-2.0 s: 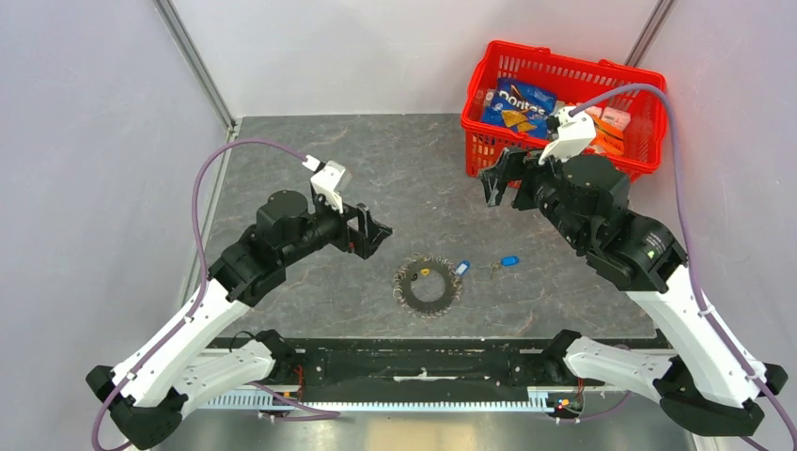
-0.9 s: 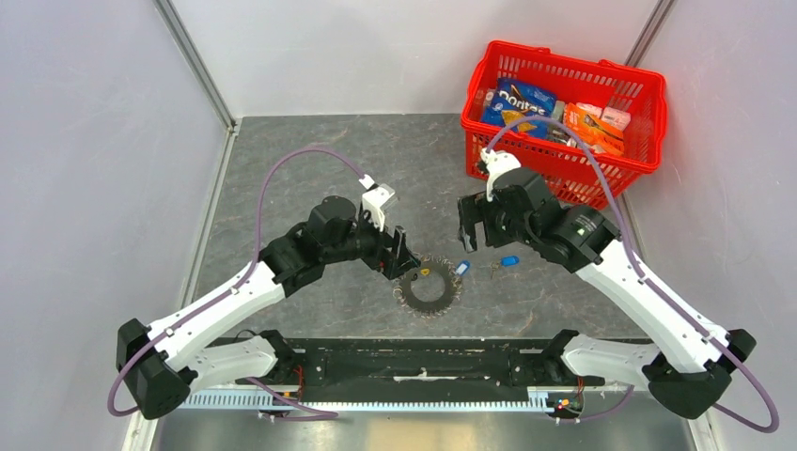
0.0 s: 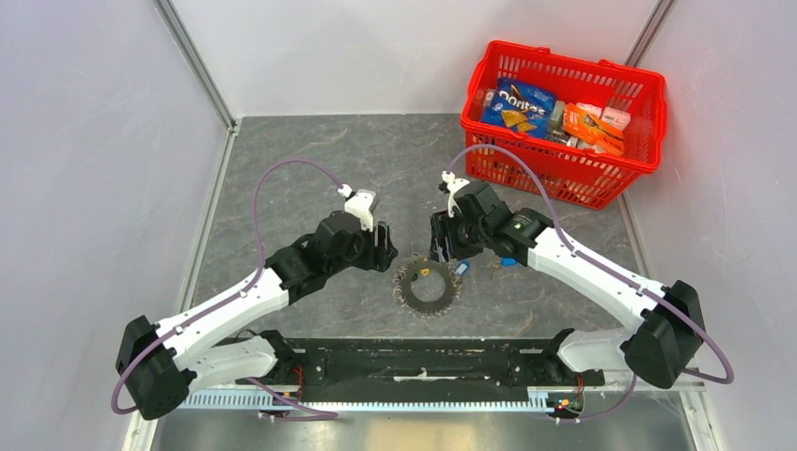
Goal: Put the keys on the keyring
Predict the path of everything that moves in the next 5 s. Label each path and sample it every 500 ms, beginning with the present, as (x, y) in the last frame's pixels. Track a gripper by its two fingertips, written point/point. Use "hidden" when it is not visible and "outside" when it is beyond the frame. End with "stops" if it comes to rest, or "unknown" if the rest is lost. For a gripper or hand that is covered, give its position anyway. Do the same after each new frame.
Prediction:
large metal keyring disc with small rings: (427, 287) (427, 287) (427, 287) (427, 287) (427, 287) (427, 287) (427, 287) (427, 287) (427, 287) (428, 287) (402, 275)
robot's left gripper: (375, 245)/(396, 251) (369, 245)/(384, 248) (372, 242)/(382, 243) (363, 254)/(378, 254) stops
robot's right gripper: (430, 257)/(449, 251) (414, 263)/(430, 258) (419, 264)/(433, 253) (419, 269)/(437, 261) (412, 276)/(426, 269) (404, 275)/(413, 270) (402, 273)/(408, 269) (402, 272)/(408, 270) (401, 272)/(403, 270) (401, 270)/(401, 270) (401, 259)/(401, 259)

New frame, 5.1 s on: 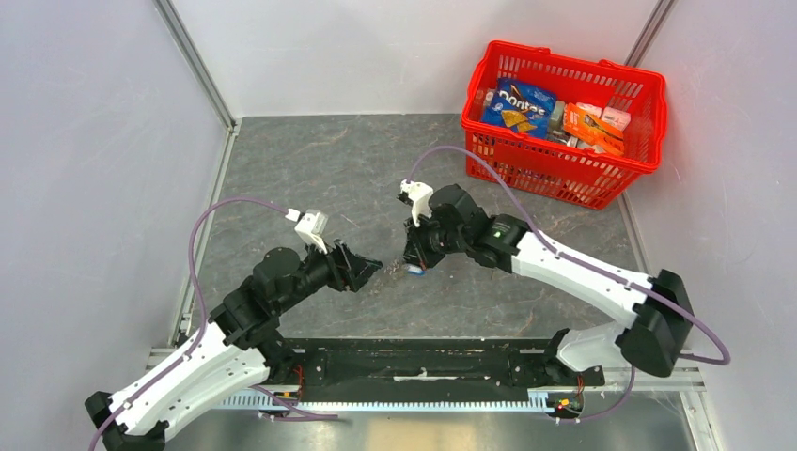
large metal keyring disc with small rings: (396, 273) (403, 295) (407, 302) (409, 302) (418, 306) (411, 306) (403, 306) (407, 311) (405, 307) (410, 300) (412, 300)
robot's left gripper: (363, 257)/(381, 262) (382, 260)/(392, 273) (400, 255)/(403, 273) (406, 258)/(404, 276) (410, 260)/(408, 276) (408, 267)/(405, 284) (405, 271)/(401, 287) (407, 278)/(401, 293) (404, 281)/(398, 294) stops
robot's right gripper: (402, 260)/(402, 260) (414, 280)/(414, 280) (418, 287)/(418, 287) (418, 283)/(418, 283) (417, 283)/(417, 283) (412, 275)/(412, 275) (409, 274)/(409, 274) (405, 280)/(405, 280) (407, 277)/(407, 277) (411, 272)/(411, 272) (411, 271)/(411, 271)

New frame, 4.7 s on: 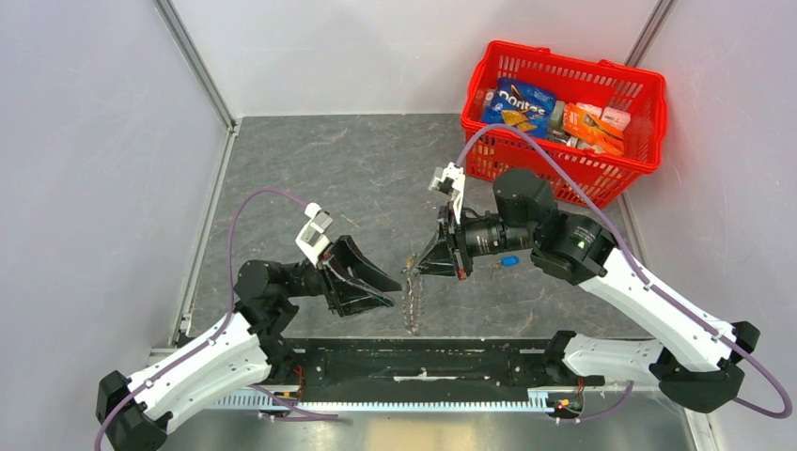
robot's left gripper: (400, 286)/(395, 299) (403, 285)/(397, 298) (405, 282)/(400, 293) (407, 279)/(402, 290) (407, 276)/(403, 288) (411, 274)/(407, 285) (413, 274)/(407, 286) (410, 275)/(405, 287) stops

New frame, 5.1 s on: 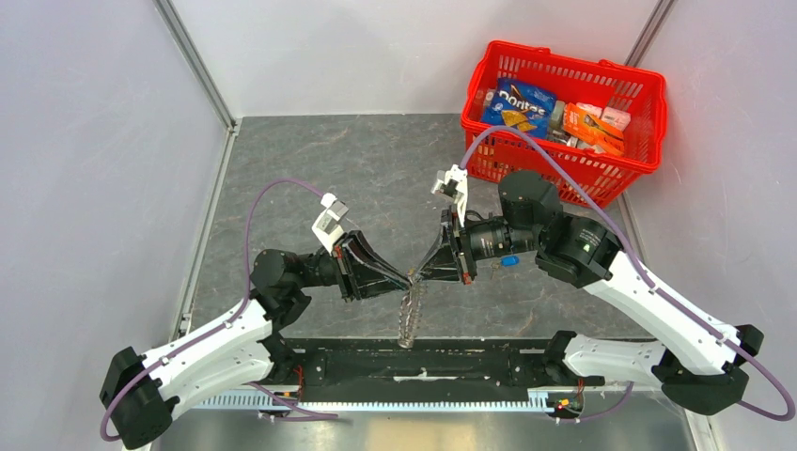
large metal keyring disc with small rings: (410, 311) (407, 308) (405, 322) (400, 324) (395, 320) (396, 326) (395, 326) (391, 320) (392, 325) (397, 324) (398, 314)
key with blue tag: (506, 263) (506, 263) hidden hidden hidden (506, 263) (506, 263) (506, 263) (503, 263) (500, 248) (471, 242)
robot's left gripper: (410, 283)/(410, 283) (410, 283)/(410, 283) (407, 289)/(407, 289) (398, 292)/(398, 292) (390, 296)/(390, 296) (388, 298)/(388, 298) (389, 298)/(389, 298) (389, 298)/(389, 298) (389, 298)/(389, 298) (392, 295)/(392, 295) (393, 290)/(393, 290)
robot's right gripper: (413, 276)/(413, 276) (413, 275)/(413, 275) (439, 272)/(445, 255) (443, 262)/(459, 253) (481, 270)/(499, 271) (489, 262)/(506, 269) (495, 259)/(506, 267) (499, 259)/(504, 263) (501, 261)/(501, 261) (497, 241)/(497, 241) (474, 236)/(474, 236)

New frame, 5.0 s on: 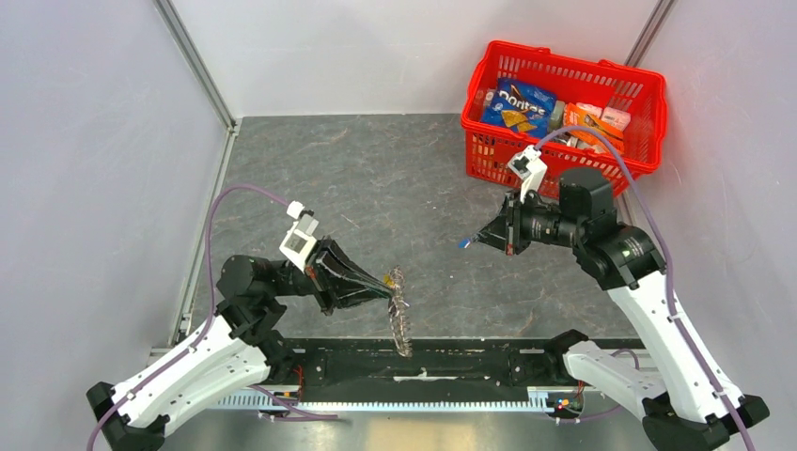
large metal keyring disc with small rings: (398, 313) (400, 320) (402, 321) (403, 323) (403, 324) (403, 325) (401, 325) (404, 332) (408, 338) (411, 344) (411, 358)
key with blue tag: (468, 242) (456, 260) (440, 280) (432, 287) (424, 294) (416, 301) (416, 303) (414, 304) (414, 311) (417, 317) (421, 323)
robot's left gripper: (393, 290)/(393, 290) (395, 291)/(395, 291) (400, 289)/(400, 289) (403, 289)/(403, 289) (404, 288)/(404, 288) (404, 290)/(404, 290) (403, 293)/(403, 293) (403, 298)/(403, 298) (404, 309)/(404, 309) (406, 319)/(406, 319) (409, 329)/(409, 329)
robot's right gripper: (472, 236)/(472, 236) (458, 251)/(458, 251) (440, 272)/(440, 272) (432, 276)/(432, 276) (423, 282)/(423, 282) (416, 290)/(416, 290) (413, 289)/(413, 289) (413, 289)/(413, 289) (413, 297)/(413, 297) (410, 305)/(410, 305) (407, 314)/(407, 314)

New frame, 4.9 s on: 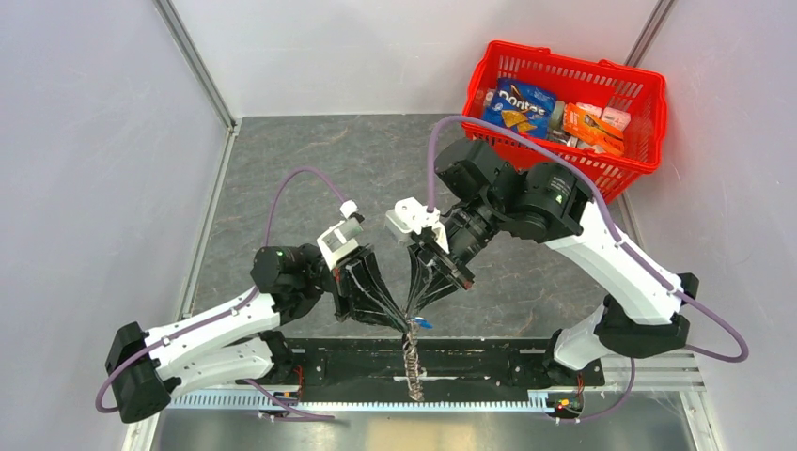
large metal keyring disc with small rings: (411, 358) (410, 361) (410, 364) (410, 364) (409, 360) (408, 356) (411, 351) (416, 348) (421, 347) (417, 344) (414, 341)
key with blue tag: (421, 323) (423, 329) (425, 335) (426, 338) (428, 334) (430, 330) (431, 324) (431, 319) (429, 316) (428, 320) (427, 324)
robot's right gripper: (407, 312)/(407, 312) (408, 324)/(408, 324) (407, 328)/(407, 328) (407, 327)/(407, 327) (416, 329)/(416, 329) (418, 327)/(418, 327) (419, 314)/(419, 314) (415, 312)/(415, 312) (414, 311)/(414, 311) stops

